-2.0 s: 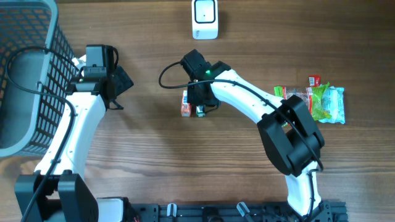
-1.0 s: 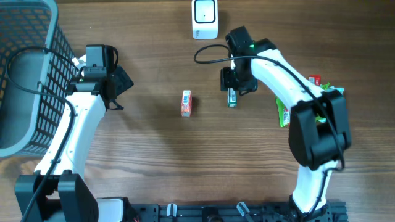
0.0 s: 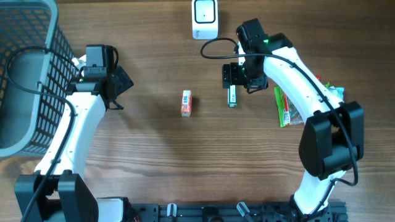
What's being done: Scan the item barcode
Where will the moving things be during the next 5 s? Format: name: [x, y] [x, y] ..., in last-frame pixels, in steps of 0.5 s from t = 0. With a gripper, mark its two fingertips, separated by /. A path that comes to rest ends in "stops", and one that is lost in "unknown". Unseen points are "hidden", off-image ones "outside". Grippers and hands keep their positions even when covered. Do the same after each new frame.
small green and white box: [232, 96] [232, 96] [232, 96] hidden [228, 96] [226, 94] stops
robot's right gripper: [224, 85]/[248, 86] [228, 88]/[245, 88] [225, 96]/[238, 95] [215, 108]/[228, 108] [213, 88]/[218, 88] [229, 110]/[229, 110] [197, 103]/[205, 105] [236, 89]/[255, 69] [235, 96]/[240, 70] [230, 97]/[235, 70] [230, 101]/[235, 81]

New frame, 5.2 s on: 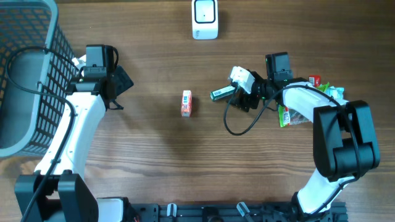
small green and white box: [223, 93] [218, 92] [218, 92] [218, 93] [218, 93] [221, 90] hidden hidden [238, 87] hidden hidden
robot's right gripper: [227, 102]/[234, 83] [225, 100]/[232, 84] [220, 98]/[231, 82] [222, 94]/[231, 87] [223, 99]/[229, 94] [225, 100]/[230, 96] [241, 91]/[246, 88] [249, 89]/[254, 87] [240, 101]/[247, 98] [230, 100]/[241, 96] [224, 92]/[252, 90]

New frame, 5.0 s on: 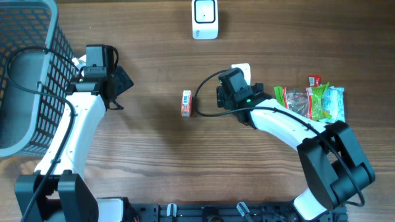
small green and white box: hidden hidden hidden hidden hidden hidden [239, 91] [234, 95] [230, 98] stops
robot's right gripper: [224, 92]/[252, 90] [219, 93]/[247, 90] [225, 93]/[240, 91] [229, 92]/[237, 91] [232, 93]/[237, 92] [244, 89]/[248, 87] [237, 98]/[242, 95] [233, 100]/[240, 96] [221, 106]/[231, 101] [231, 102]/[251, 93] [226, 108]/[240, 102]

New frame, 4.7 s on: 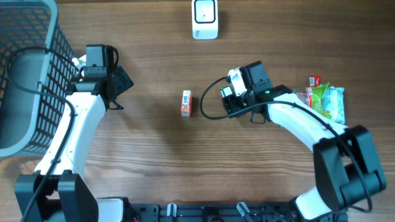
small green and white box: [229, 97] [230, 97] [230, 98] [230, 98] [231, 95] [234, 80] [232, 32] hidden hidden [208, 11] [215, 16]
robot's right gripper: [224, 106]/[242, 97] [230, 107]/[236, 104] [228, 109]/[241, 104] [230, 112]/[241, 107] [233, 111]/[239, 109] [234, 100]/[240, 97] [236, 17]/[244, 14] [222, 17]/[228, 12] [213, 23]/[217, 18] [220, 24]/[224, 19] [221, 26]/[225, 22]

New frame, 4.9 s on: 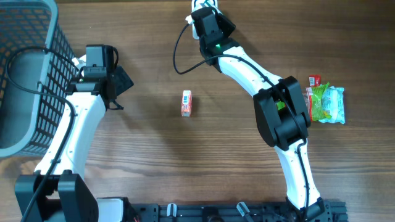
small green and white box: [208, 11] [244, 36] [266, 66] [268, 106] [268, 110] [272, 111] [276, 110] stops
robot's right gripper: [220, 24]/[224, 19] [250, 41]/[258, 38] [268, 90]/[275, 90] [261, 108]/[277, 108] [251, 97]/[266, 98] [246, 101]/[261, 102] [248, 103]/[265, 103] [205, 102]/[221, 101] [176, 106]/[192, 104] [181, 107]/[192, 106] [214, 95]/[218, 94]

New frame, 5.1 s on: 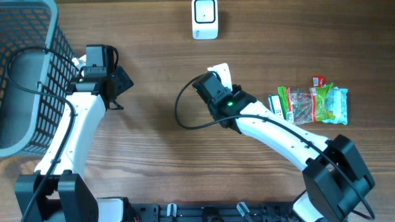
small red tissue pack: hidden hidden [231, 104] [231, 104] [231, 104] [230, 103] hidden hidden [207, 7] [209, 11] [244, 50]
robot's right gripper: [224, 93]/[228, 92] [242, 103]/[248, 102] [220, 110]/[237, 103] [238, 94]/[251, 92] [232, 103]/[240, 102] [234, 104]/[235, 104] [265, 58]/[266, 58] [221, 6]/[222, 6] [206, 14]/[207, 14] [210, 12]/[210, 11] [251, 46]/[251, 46]

